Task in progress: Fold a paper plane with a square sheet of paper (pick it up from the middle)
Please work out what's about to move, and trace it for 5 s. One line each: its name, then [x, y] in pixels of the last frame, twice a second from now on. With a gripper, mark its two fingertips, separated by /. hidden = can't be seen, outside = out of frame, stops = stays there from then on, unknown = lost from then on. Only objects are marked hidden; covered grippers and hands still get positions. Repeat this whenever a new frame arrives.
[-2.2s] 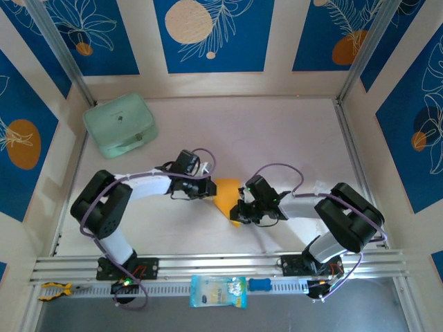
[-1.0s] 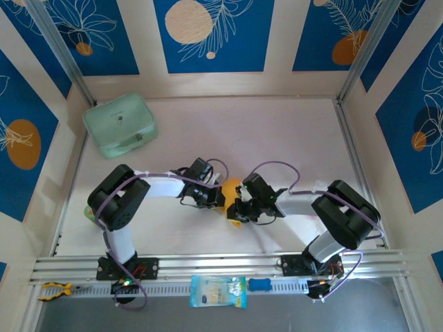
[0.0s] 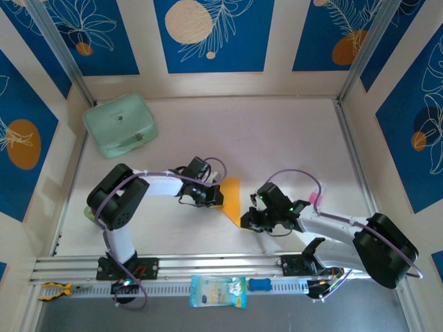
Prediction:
robot's left gripper: [222, 204]/[222, 204] [222, 204]/[222, 204] [222, 204]/[222, 204] [222, 204]/[222, 204] [222, 204]/[222, 204] [221, 205]/[222, 205] [216, 205]/[217, 205] [213, 201]/[216, 200] [200, 191]/[206, 189] [197, 195]/[203, 192] [199, 197]/[206, 193]
robot's right gripper: [241, 225]/[243, 226] [231, 220]/[233, 220] [240, 227]/[242, 227] [222, 210]/[224, 210] [229, 219]/[230, 219] [243, 228]/[245, 228] [242, 213]/[253, 217] [239, 207]/[255, 213] [230, 203]/[239, 206] [228, 200]/[232, 201] [228, 199]/[231, 200]

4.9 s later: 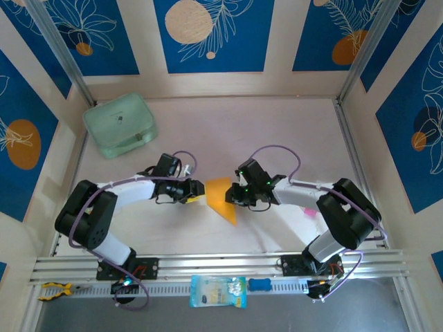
robot's left gripper: [198, 197]/[205, 194] [200, 196]/[207, 192] [203, 195]/[210, 190] [207, 193]/[212, 189] [212, 188]/[212, 188] [206, 192]/[207, 192] [209, 190]/[212, 187] [212, 186]/[213, 185] stops
robot's right gripper: [228, 199]/[230, 200] [230, 198]/[232, 198] [233, 198]/[235, 199] [233, 198]/[235, 199] [234, 196]/[238, 198] [237, 206]/[249, 206] [232, 215]/[242, 209] [226, 213]/[234, 205] [228, 212]/[233, 206] stops

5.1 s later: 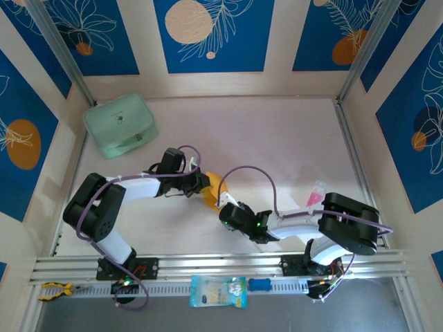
robot's left gripper: [213, 186]/[213, 186] [212, 187]/[212, 187] [209, 190]/[214, 186] [201, 189]/[209, 184] [200, 190]/[207, 186] [204, 187]/[204, 186] [206, 187]/[210, 184] [201, 192]/[211, 185] [203, 194]/[207, 191] stops

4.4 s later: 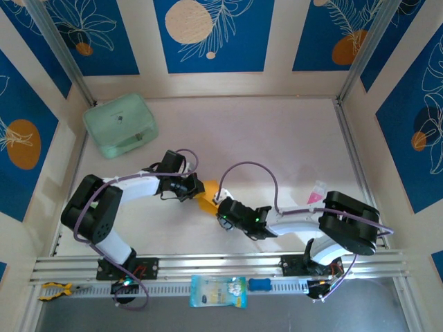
robot's left gripper: [205, 193]/[205, 193] [205, 193]/[205, 193] [205, 193]/[205, 193] [204, 193]/[205, 192] [201, 192]/[207, 188] [195, 189]/[203, 183] [200, 185]/[201, 184] [213, 192]/[213, 192] stops

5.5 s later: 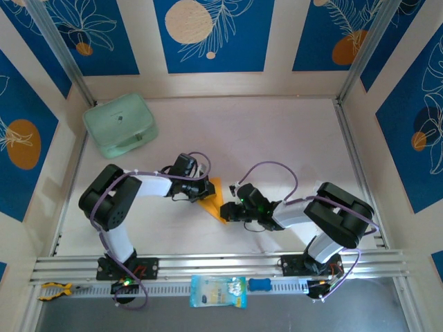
robot's right gripper: [221, 211]/[222, 211] [221, 211]/[222, 211] [223, 213]/[225, 213] [224, 216]/[225, 216] [223, 210]/[226, 210] [222, 211]/[224, 211] [222, 210]/[223, 210] [222, 213]/[223, 213] [223, 217]/[225, 217] [225, 219]/[227, 219] [226, 221]/[227, 221]

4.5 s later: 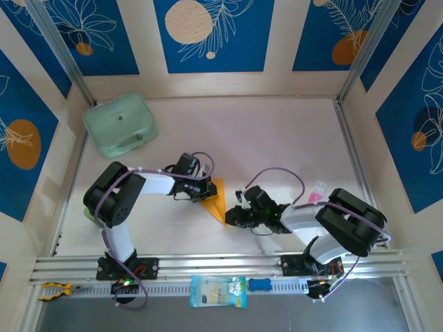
robot's right gripper: [225, 219]/[227, 219] [226, 221]/[227, 221] [227, 222]/[227, 222] [227, 223]/[228, 224] [224, 212]/[225, 212] [215, 210]/[216, 210] [217, 214]/[218, 214] [219, 217]/[219, 217] [220, 220]/[220, 220] [225, 225]/[225, 225] [229, 230]/[230, 230]

